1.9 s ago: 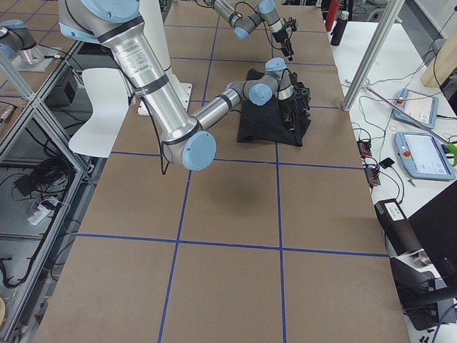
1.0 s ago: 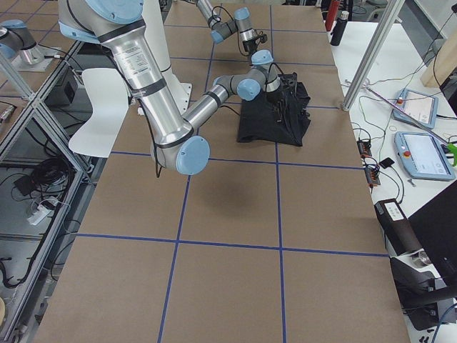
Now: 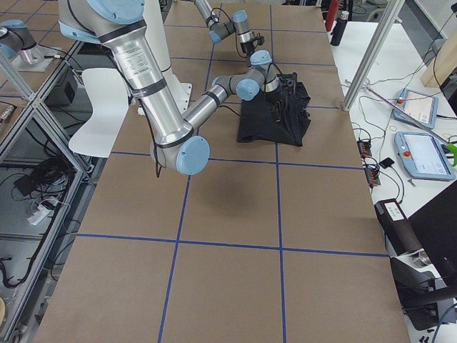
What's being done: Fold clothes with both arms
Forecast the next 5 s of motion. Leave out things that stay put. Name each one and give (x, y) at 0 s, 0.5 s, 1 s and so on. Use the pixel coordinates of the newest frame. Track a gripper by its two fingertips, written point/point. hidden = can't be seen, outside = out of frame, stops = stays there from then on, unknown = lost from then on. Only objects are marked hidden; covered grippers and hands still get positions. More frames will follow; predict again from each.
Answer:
black garment: (274, 109) (274, 109) (272, 106) (270, 104) (268, 101) (277, 94) (287, 85) stops
robot's left gripper: (256, 68)/(253, 73) (256, 71)/(254, 74) (255, 72)/(253, 74) (250, 72)/(250, 73) (248, 62)/(248, 62) (277, 53)/(277, 53) (305, 50)/(305, 50) (306, 36)/(302, 43) (300, 31)/(295, 39) stops
robot's right gripper: (281, 110)/(280, 123) (281, 111)/(279, 123) (280, 111)/(279, 124) (280, 111)/(279, 124) (278, 108)/(277, 121) (275, 105)/(274, 118) (273, 103)/(272, 116) (273, 98)/(272, 110) (284, 93)/(281, 105) (286, 97)/(284, 107) (287, 101)/(285, 110)

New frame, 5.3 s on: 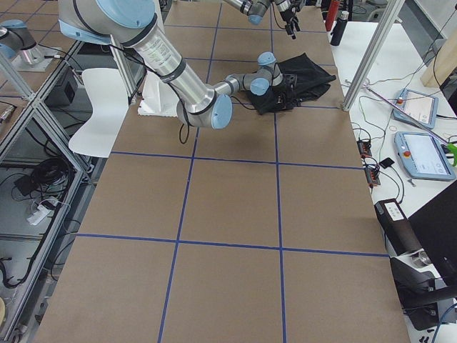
black garment: (290, 84) (290, 84) (290, 84) (286, 87) (273, 92) (265, 96) (262, 98) (259, 100) stops
robot's right gripper: (287, 102)/(286, 110) (287, 105)/(286, 110) (285, 106)/(285, 107) (275, 106)/(275, 106) (249, 107)/(249, 107) (235, 108)/(235, 108) (233, 110)/(233, 111) (238, 93)/(237, 104) (245, 93)/(244, 102) (244, 101)/(243, 103) (244, 106)/(244, 106)

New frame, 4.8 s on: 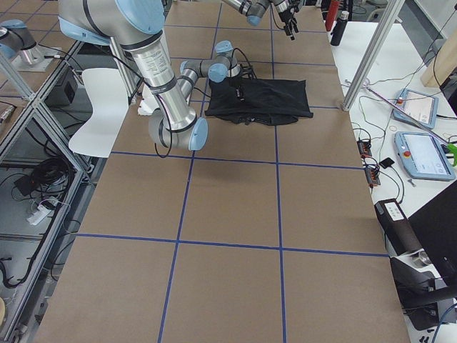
robot's left gripper: (297, 33)/(293, 40) (297, 33)/(293, 40) (297, 33)/(293, 40) (296, 34)/(292, 41) (296, 34)/(292, 41) (296, 34)/(292, 41) (296, 35)/(292, 42) (295, 36)/(291, 43) (288, 46)/(285, 51) (261, 64)/(259, 67) (230, 72)/(229, 76)
robot's right gripper: (244, 103)/(244, 103) (241, 115)/(241, 115) (241, 113)/(241, 115) (233, 100)/(232, 111) (220, 104)/(219, 113) (218, 111)/(217, 112) (218, 116)/(218, 116) (214, 121)/(214, 122) (225, 105)/(225, 114) (233, 98)/(233, 110) (230, 105)/(231, 118)

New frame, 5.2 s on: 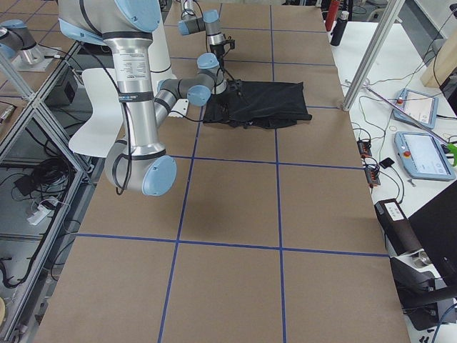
robot's left gripper: (223, 74)/(222, 79) (218, 75)/(217, 80) (213, 77)/(212, 83) (210, 79)/(210, 84) stops

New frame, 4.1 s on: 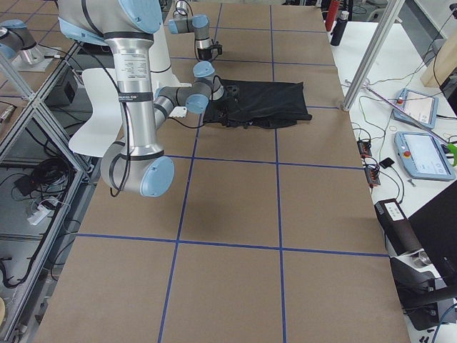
black garment: (257, 104) (257, 104) (257, 104) (256, 104) (256, 104) (256, 104) (250, 102) (242, 99) (235, 97) (240, 99) (248, 102)
robot's left gripper: (209, 81)/(209, 81) (209, 81)/(209, 81) (209, 81)/(209, 81) (209, 81)/(209, 81) (209, 81)/(209, 81) (209, 81)/(209, 81) (208, 81)/(208, 81) (205, 71)/(205, 71) (197, 55)/(197, 55) (211, 61)/(211, 61) (238, 59)/(238, 59)
robot's right gripper: (229, 112)/(229, 126) (231, 109)/(229, 122) (230, 113)/(228, 123) (230, 118)/(229, 125) (230, 120)/(229, 123) (229, 120)/(229, 122) (228, 119)/(228, 119) (219, 109)/(218, 109) (207, 100)/(207, 101) (223, 104)/(223, 105) (237, 109)/(237, 109)

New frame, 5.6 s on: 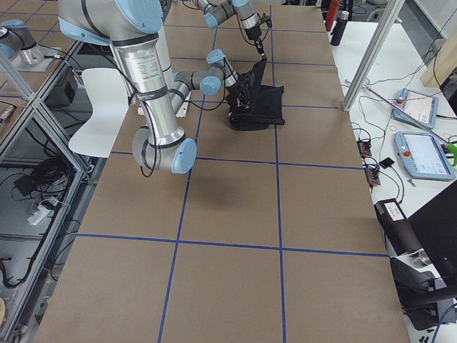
robot's left gripper: (264, 59)/(264, 59) (272, 70)/(272, 70) (280, 78)/(280, 78) (283, 84)/(283, 84) (283, 74)/(283, 78) (276, 58)/(274, 65) stops
robot's right gripper: (250, 110)/(250, 110) (254, 113)/(254, 114) (258, 118)/(257, 119) (261, 117)/(259, 125) (267, 103)/(266, 115) (264, 92)/(262, 104) (252, 96)/(251, 105) (256, 103)/(256, 104) (273, 113)/(273, 113) (286, 117)/(286, 122) (287, 106)/(288, 117)

